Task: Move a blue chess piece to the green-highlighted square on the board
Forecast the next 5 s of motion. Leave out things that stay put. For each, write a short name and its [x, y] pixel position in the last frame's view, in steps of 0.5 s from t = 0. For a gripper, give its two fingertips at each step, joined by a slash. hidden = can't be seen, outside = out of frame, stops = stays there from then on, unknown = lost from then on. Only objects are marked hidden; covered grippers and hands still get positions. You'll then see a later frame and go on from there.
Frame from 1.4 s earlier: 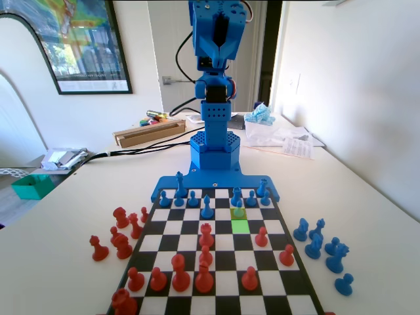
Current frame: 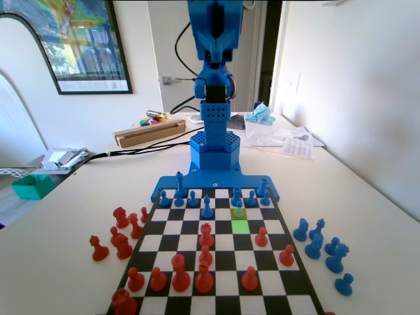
blue pawn: [239, 209] [239, 209] [239, 209] [239, 209] [239, 209] [239, 209] [238, 209] [237, 208] [238, 211] [238, 216] [239, 221]
gripper: [212, 76]/[212, 76] [213, 103]/[215, 103] [216, 155]/[220, 156] [224, 198]/[233, 203] [234, 211]/[243, 216] [235, 215]/[244, 221] [237, 215]/[246, 221] [234, 217]/[241, 222] [230, 217]/[231, 218] [234, 223]/[235, 224] [236, 231]/[238, 232]

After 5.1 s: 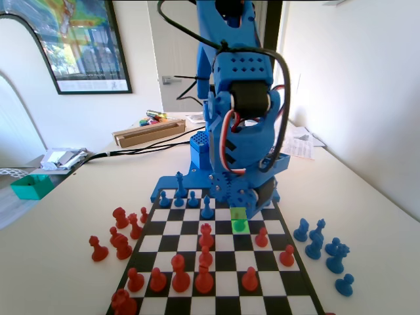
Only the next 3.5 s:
gripper: [238, 230]/[240, 231] [238, 230]/[246, 235] [234, 216]/[246, 222] [219, 119]/[219, 119] [212, 82]/[212, 82] [214, 99]/[214, 99] [214, 80]/[214, 80] [213, 78]/[213, 78]

